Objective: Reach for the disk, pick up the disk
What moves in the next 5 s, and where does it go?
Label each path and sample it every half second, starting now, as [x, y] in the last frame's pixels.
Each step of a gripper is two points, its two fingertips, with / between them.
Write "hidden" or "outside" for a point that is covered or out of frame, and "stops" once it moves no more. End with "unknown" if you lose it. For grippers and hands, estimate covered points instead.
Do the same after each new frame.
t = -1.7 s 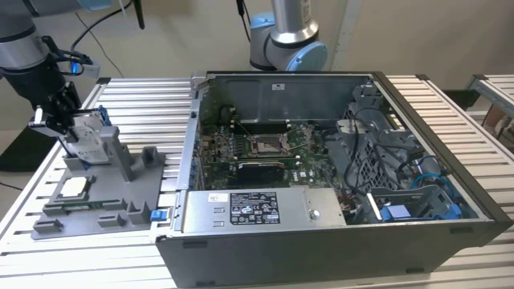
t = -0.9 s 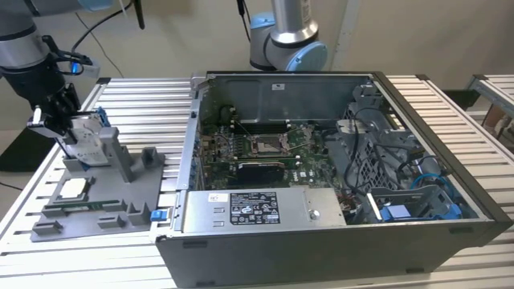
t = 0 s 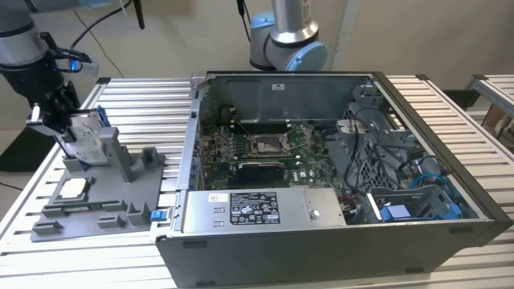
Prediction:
hard disk in blue caddy: [85, 138] [85, 137] [84, 135] [83, 134] [82, 132] [82, 130] [81, 128] [80, 126] [78, 124] [77, 122] [75, 118]
gripper: [74, 138]/[74, 138] [73, 136]/[73, 136] [72, 135]/[72, 135] [71, 133]/[71, 133] [70, 132]/[70, 132] [69, 130]/[69, 130] [68, 128]/[68, 128] [67, 126]/[67, 126] [65, 124]/[65, 124] [63, 121]/[63, 121] [62, 118]/[62, 118]

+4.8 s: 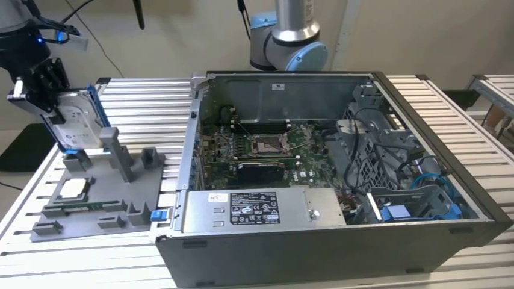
hard disk in blue caddy: [76, 120] [74, 116] [72, 112] [69, 106] [67, 101] [64, 96] [61, 90] [58, 84] [55, 78] [52, 72] [49, 66]
gripper: [62, 119]/[62, 119] [60, 116]/[60, 116] [57, 111]/[57, 111] [54, 106]/[54, 106] [51, 100]/[51, 100] [47, 95]/[47, 95] [44, 89]/[44, 89] [41, 84]/[41, 84] [36, 76]/[36, 76] [32, 71]/[32, 71] [29, 65]/[29, 65]

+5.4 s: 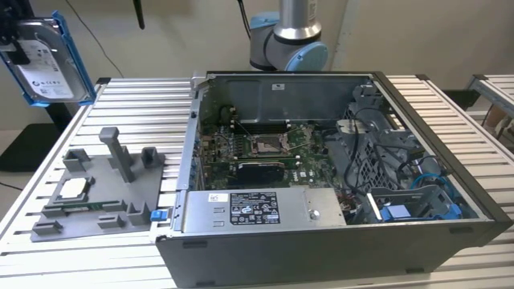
hard disk in blue caddy: [47, 61] [44, 55] [41, 49] [38, 43] [35, 37] [32, 31] [32, 30] [33, 30] [38, 30] [45, 30] [57, 30]
gripper: [26, 60]/[26, 60] [22, 54]/[22, 54] [18, 47]/[18, 47] [14, 41]/[14, 41] [10, 35]/[10, 35] [6, 30]/[6, 30] [6, 29]/[6, 29] [7, 28]/[7, 28] [14, 29]/[14, 29] [22, 29]/[22, 29] [34, 29]/[34, 29]

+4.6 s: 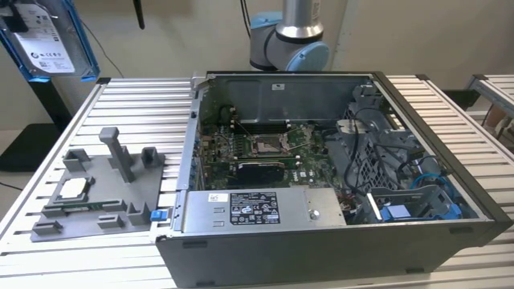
hard disk in blue caddy: [47, 30] [59, 30] [72, 30] [85, 30] [99, 30] [114, 30] [130, 30] [138, 30] [147, 30] [160, 30] [173, 30]
gripper: [24, 29]/[24, 29] [37, 29]/[37, 29] [52, 29]/[52, 29] [67, 29]/[67, 29] [81, 29]/[81, 29] [96, 29]/[96, 29] [109, 29]/[109, 29] [122, 29]/[122, 29] [134, 29]/[134, 29] [145, 29]/[145, 29] [158, 29]/[158, 29]

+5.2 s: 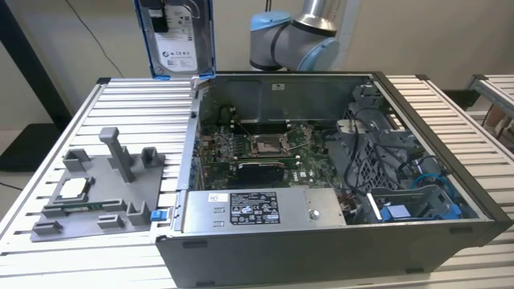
hard disk in blue caddy: [178, 30] [191, 30] [204, 30] [217, 30] [227, 30] [238, 30] [249, 30] [261, 30] [271, 30] [279, 30] [287, 30]
gripper: [163, 29]/[163, 29] [176, 29]/[176, 29] [188, 29]/[188, 29] [200, 29]/[200, 29] [211, 29]/[211, 29] [222, 29]/[222, 29] [234, 29]/[234, 29] [244, 29]/[244, 29] [253, 29]/[253, 29] [262, 29]/[262, 29] [270, 29]/[270, 29]

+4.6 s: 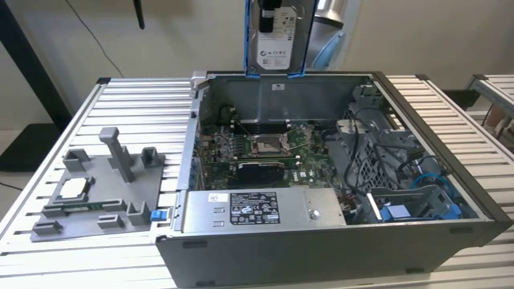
hard disk in blue caddy: [280, 30] [288, 30] [297, 30] [306, 30] [314, 30] [320, 30] [324, 30] stops
gripper: [264, 29]/[264, 29] [272, 29]/[272, 29] [280, 29]/[280, 29] [288, 29]/[288, 29] [296, 29]/[296, 29] [303, 29]/[303, 29] [306, 29]/[306, 29] [307, 29]/[307, 29] [307, 30]/[307, 30] stops

